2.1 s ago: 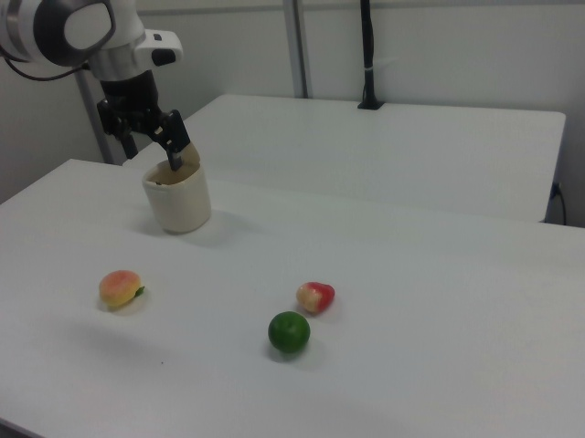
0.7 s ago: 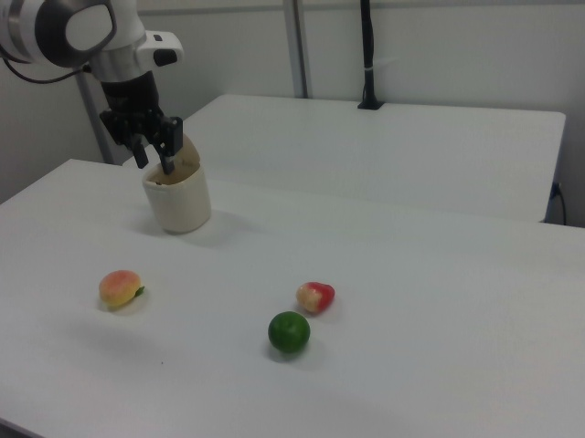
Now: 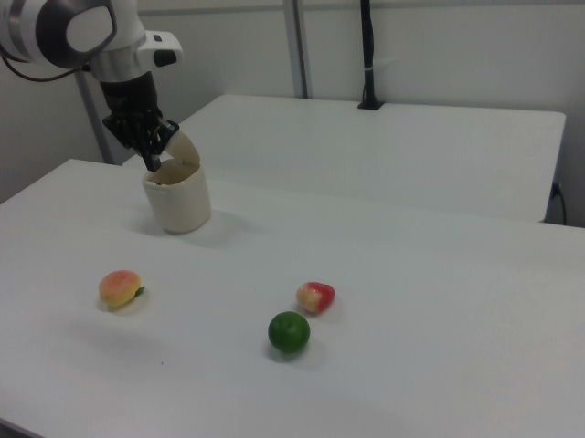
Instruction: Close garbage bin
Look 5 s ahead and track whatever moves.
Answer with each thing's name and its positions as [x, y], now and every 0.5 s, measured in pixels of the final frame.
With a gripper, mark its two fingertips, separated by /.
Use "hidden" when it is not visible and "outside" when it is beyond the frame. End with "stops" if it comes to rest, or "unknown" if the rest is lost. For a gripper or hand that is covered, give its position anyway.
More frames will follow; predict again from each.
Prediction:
cream garbage bin lid: [178, 146] [178, 146] [178, 146] [178, 146] [178, 146] [178, 146] [178, 146] [178, 147] [177, 148] [176, 154] [174, 165]
gripper: [158, 168]/[154, 168] [170, 143]/[169, 143] [169, 117]/[169, 117] [178, 119]/[177, 119] [187, 111]/[186, 111] [187, 115]/[187, 115] [189, 123]/[189, 123] [190, 128]/[190, 128] [189, 131]/[188, 131] [178, 138]/[178, 138] [172, 162]/[171, 161]

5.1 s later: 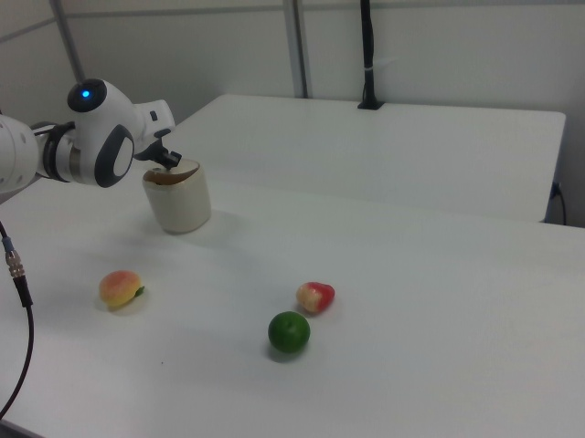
gripper: [170, 165]/[170, 165] [169, 176]/[168, 176] [168, 178]/[168, 178] [168, 178]/[168, 178] [167, 179]/[167, 179] [167, 178]/[167, 178] [169, 169]/[168, 169] [159, 165]/[151, 163] [143, 161]/[111, 148] [130, 165]/[97, 150] [159, 166]/[123, 152]

